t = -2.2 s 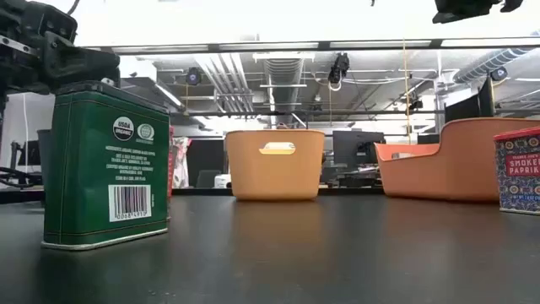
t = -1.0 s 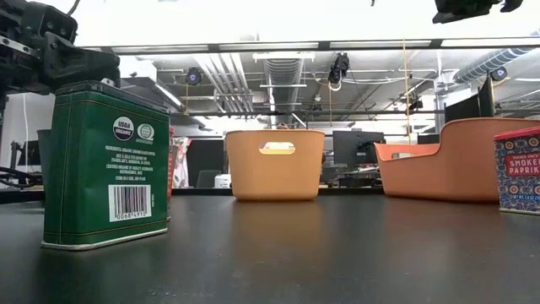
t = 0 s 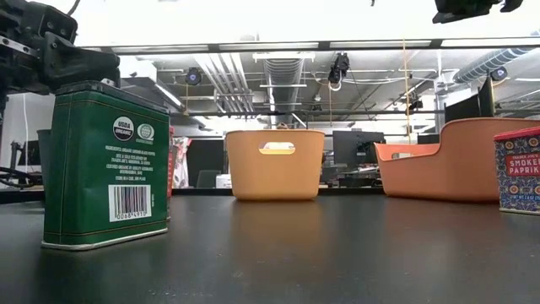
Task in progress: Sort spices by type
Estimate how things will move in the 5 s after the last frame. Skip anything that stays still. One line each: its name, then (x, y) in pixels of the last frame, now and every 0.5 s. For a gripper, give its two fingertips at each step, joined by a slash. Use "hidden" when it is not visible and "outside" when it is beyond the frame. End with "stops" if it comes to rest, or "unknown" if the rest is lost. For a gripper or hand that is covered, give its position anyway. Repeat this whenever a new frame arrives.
left gripper: (118, 61)/(116, 57) (118, 61)/(116, 57) (118, 61)/(116, 57) (118, 61)/(116, 57) (118, 61)/(116, 57) (118, 48)/(116, 45) (112, 39)/(112, 35) (104, 38)/(106, 34) (130, 22)/(131, 20) (191, 8)/(191, 7) (214, 23)/(215, 20)
right gripper: (434, 20)/(437, 21) (434, 20)/(437, 21) (432, 9)/(438, 10) (420, 41)/(427, 44) (407, 44)/(411, 48) (398, 11)/(401, 16) (384, 0)/(388, 4) (367, 1)/(371, 5) (350, 1)/(355, 5) (363, 18)/(368, 20) (417, 49)/(421, 50)

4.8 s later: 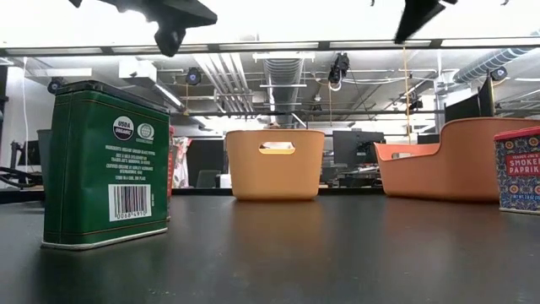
patterned smoked paprika tin: (537, 171) (537, 171) (537, 171) (537, 171) (537, 171) (537, 171) (537, 171) (537, 171) (525, 170) (514, 170) (509, 170)
left gripper: (215, 20)/(216, 17) (213, 28)/(214, 24) (227, 46)/(228, 42) (250, 46)/(251, 42) (258, 23)/(259, 18) (259, 18)/(260, 13) (218, 0)/(216, 0) (186, 0)/(184, 0) stops
right gripper: (396, 41)/(400, 42) (449, 62)/(453, 62) (427, 58)/(432, 59) (430, 60)/(436, 61) (451, 58)/(461, 63) (494, 50)/(517, 63) (496, 73)/(530, 84) (518, 84)/(538, 91) (521, 108)/(538, 111) (523, 131)/(538, 131) (509, 123)/(538, 123)

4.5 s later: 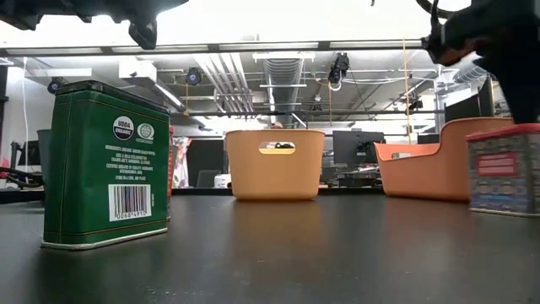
patterned smoked paprika tin: (514, 170) (509, 170) (504, 170) (499, 170) (499, 170) (499, 170) (499, 170) (499, 170) (499, 170) (499, 170) (489, 168)
right gripper: (523, 131)/(538, 131) (509, 123)/(538, 123) (494, 115)/(538, 116) (479, 108)/(536, 110) (462, 109)/(519, 111) (455, 108)/(514, 111) (465, 102)/(532, 106) (455, 106)/(525, 109) (456, 122)/(526, 124) (451, 165)/(521, 164) (475, 167)/(505, 165)

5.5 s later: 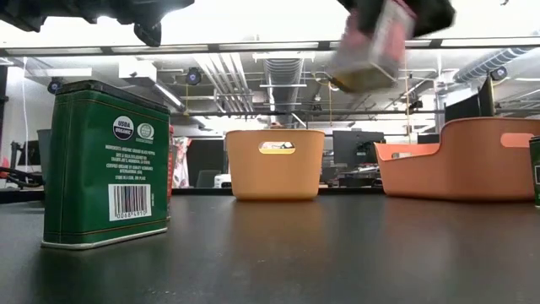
patterned smoked paprika tin: (371, 45) (315, 58) (293, 93) (282, 117) (276, 143) (278, 158) (277, 161) (277, 167) (276, 170) hidden hidden
left gripper: (194, 2)/(192, 0) (192, 3)/(191, 0) (183, 5)/(182, 1) (168, 5)/(167, 1) outside outside outside outside outside outside outside
right gripper: (364, 34)/(391, 41) (313, 49)/(329, 58) (296, 91)/(303, 93) (287, 114)/(291, 116) (283, 141)/(285, 141) (287, 157)/(286, 156) (287, 160)/(286, 158) (286, 165)/(285, 163) (287, 169)/(285, 166) (283, 167)/(282, 163) (278, 160)/(278, 158)

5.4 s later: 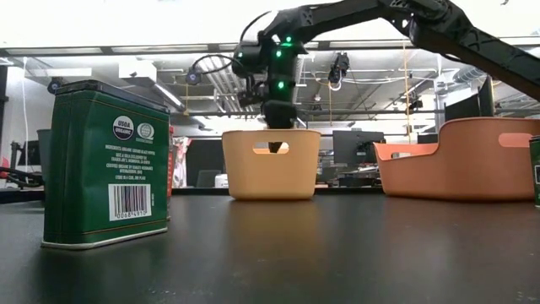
right gripper: (273, 155)/(275, 154) (285, 77)/(287, 65) (313, 22)/(312, 12) (353, 6)/(349, 1) (379, 5)/(376, 1) (396, 3)/(393, 0) (394, 3)/(391, 0) (374, 17)/(377, 19) (362, 28)/(366, 32) (358, 32)/(363, 37) (342, 54)/(345, 58)

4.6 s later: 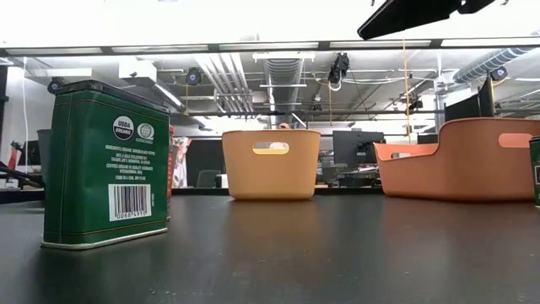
right gripper: (358, 32)/(363, 38) (342, 56)/(345, 60) (341, 66)/(345, 70) (342, 70)/(346, 74) (340, 69)/(345, 74) (342, 72)/(346, 76) (343, 74)/(347, 79) stops

